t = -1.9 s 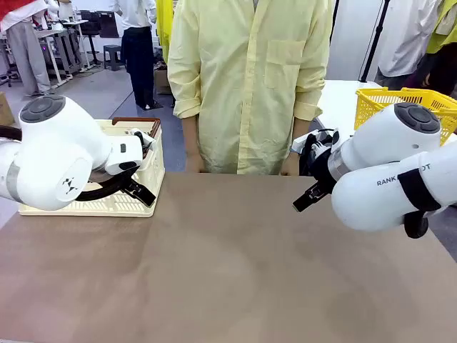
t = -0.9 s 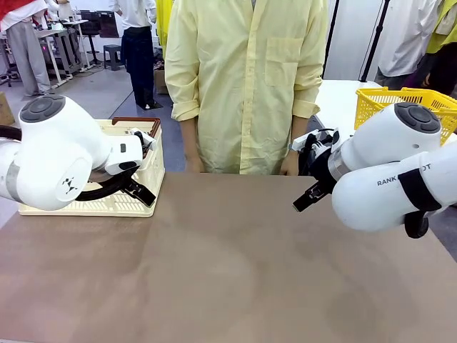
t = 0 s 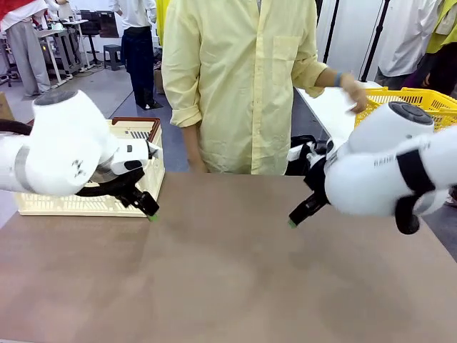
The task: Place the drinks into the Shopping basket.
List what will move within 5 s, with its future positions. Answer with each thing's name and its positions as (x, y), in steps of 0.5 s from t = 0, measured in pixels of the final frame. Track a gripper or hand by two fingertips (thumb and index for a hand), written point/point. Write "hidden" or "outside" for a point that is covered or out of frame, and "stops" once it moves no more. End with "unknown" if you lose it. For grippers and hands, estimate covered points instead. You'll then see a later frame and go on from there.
blue drink can: hidden hidden (398, 81) (338, 121) (302, 156) (349, 201) (362, 210) stops
hand on the left: (208, 179)/(202, 186) (213, 181)/(207, 189) (214, 180)/(208, 188) (243, 157)/(242, 166) (235, 162)/(232, 169) (214, 169)/(208, 176) (197, 173)/(190, 179) (187, 174)/(181, 181) (179, 175)/(174, 182) (177, 176)/(172, 183) (189, 177)/(183, 184)
hand on the right: (349, 110)/(358, 112) (377, 109)/(388, 112) (394, 82)/(403, 74) (333, 108)/(348, 111) (296, 139)/(312, 153) (341, 191)/(365, 197) (316, 182)/(329, 184) (289, 176)/(299, 179) (268, 174)/(276, 180) (262, 173)/(269, 177) (296, 158)/(302, 162)
robot's left gripper: (153, 216)/(130, 202) (121, 189)/(107, 200) outside outside outside stops
robot's right gripper: (313, 206)/(291, 219) (363, 216)/(356, 204) outside outside outside outside outside outside (433, 186)/(423, 156) (436, 184)/(410, 178) (427, 181)/(401, 176)

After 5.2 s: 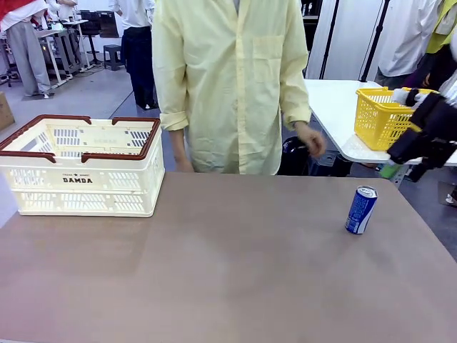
blue drink can: (362, 210) (362, 210) (362, 210) (362, 210) (366, 209) (385, 204) (405, 199) (394, 200) (392, 204) (426, 217) (438, 221)
green soda can: hidden hidden hidden hidden (381, 79) (317, 123) (253, 166) (252, 228) (252, 277) (254, 275) (256, 273)
hand on the left: (194, 178)/(189, 184) (227, 172)/(222, 179) (228, 171)/(223, 178) (223, 171)/(218, 179) (217, 172)/(212, 179) (204, 171)/(198, 175) (192, 169)/(185, 172) (188, 168)/(183, 172) (184, 168)/(180, 172) (181, 169)/(175, 174) (177, 172)/(170, 177)
hand on the right: (312, 152)/(318, 156) outside outside outside (380, 72)/(393, 63) (315, 110)/(325, 115) (250, 148)/(258, 167) (242, 217)/(262, 233) (237, 261)/(263, 274) (240, 207)/(255, 215) (248, 165)/(255, 170)
robot's right gripper: (408, 181)/(380, 176) (376, 193)/(345, 190) (386, 191)/(353, 192) (382, 197)/(349, 196) (375, 201)/(351, 201) (373, 202)/(354, 202) (419, 189)/(398, 183) (437, 193)/(416, 188) (418, 187)/(398, 185) outside outside

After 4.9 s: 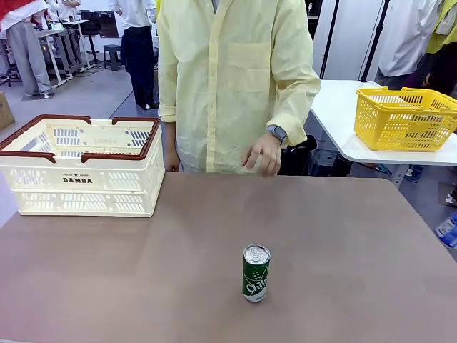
blue drink can: (453, 228) (381, 194) (257, 179) (237, 202) (217, 225) (213, 230) stops
green soda can: hidden hidden hidden hidden hidden hidden hidden hidden hidden (421, 81) (311, 133)
hand on the left: (178, 171)/(171, 176) (171, 176)/(166, 182) (179, 175)/(174, 182) (178, 176)/(173, 182) (177, 177)/(172, 183) (189, 177)/(184, 183) (203, 177)/(197, 183) (216, 177)/(209, 184) (224, 177)/(218, 184) (228, 171)/(223, 178) (266, 133)/(270, 144)
hand on the right: (243, 164)/(249, 168) (271, 171)/(276, 177) outside outside outside outside (308, 162)/(317, 164) (367, 135)/(379, 135) (414, 114)/(428, 112) (419, 81)/(431, 61) (309, 116)/(323, 127)
robot's left gripper: outside outside outside outside outside outside outside outside outside (2, 82)/outside (148, 164)/(108, 165)
robot's right gripper: outside (390, 178)/(370, 176) (264, 165)/(247, 169) (222, 204)/(206, 212) (222, 213)/(203, 224) (250, 156)/(221, 160) (418, 141)/(402, 112) outside stops

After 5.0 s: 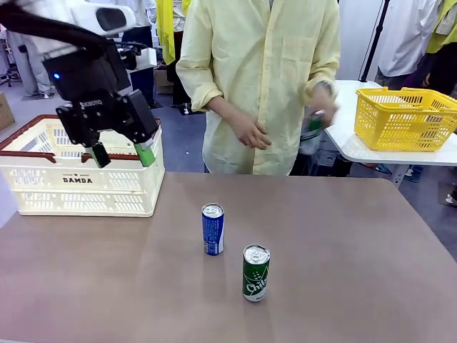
green soda can: (311, 133) (245, 138) (172, 187) (145, 208) (117, 228) (106, 237) stops
hand on the left: (266, 133)/(270, 144) (241, 127)/(251, 146) (186, 190)/(161, 191) (198, 182)/(184, 187) (211, 175)/(207, 183) (198, 171)/(193, 178) (185, 171)/(179, 178) (182, 173)/(176, 180) (180, 172)/(175, 179) outside outside
hand on the right: (309, 116)/(323, 127) (263, 131)/(260, 144) (284, 173)/(291, 178) (282, 173)/(288, 179) (279, 174)/(286, 180) (275, 174)/(282, 181) (261, 173)/(268, 180) (266, 172)/(272, 179) (267, 174)/(273, 181) (274, 175)/(280, 181) (298, 176)/(304, 182)
robot's left gripper: (148, 164)/(108, 165) (166, 158)/(122, 166) (172, 165)/(128, 178) outside outside (51, 143)/outside (192, 176)/(145, 186) (249, 215)/(207, 218) (238, 229)/(200, 227) (235, 228)/(199, 226) (232, 231)/(197, 229)

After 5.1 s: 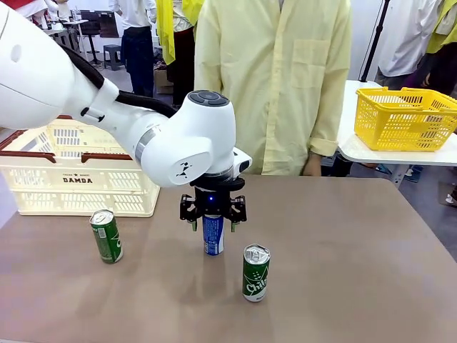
blue drink can: (213, 229) (214, 229) (203, 198) (192, 166) (122, 103) (103, 123) (112, 132) (120, 152) (119, 172) (117, 178) (118, 182)
robot's left gripper: (233, 231)/(198, 228) (227, 230)/(205, 229) (226, 229)/(205, 228) (216, 182)/(194, 182) (110, 77)/(86, 80) (107, 117)/(86, 121) (111, 120)/(90, 124) (138, 151)/(120, 157) (129, 164)/(111, 169) (128, 163)/(102, 169) (127, 146)/(97, 155)

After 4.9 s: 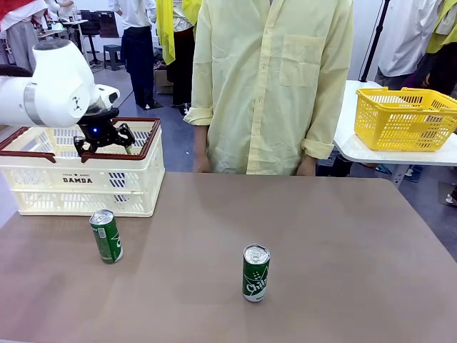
robot's left gripper: (129, 153)/(99, 161) (91, 93)/(63, 117) outside outside outside (13, 115)/(12, 162) (185, 163)/(145, 193) (216, 201)/(168, 214) (248, 237)/(195, 244) (290, 268)/(238, 269) (280, 274)/(236, 271)

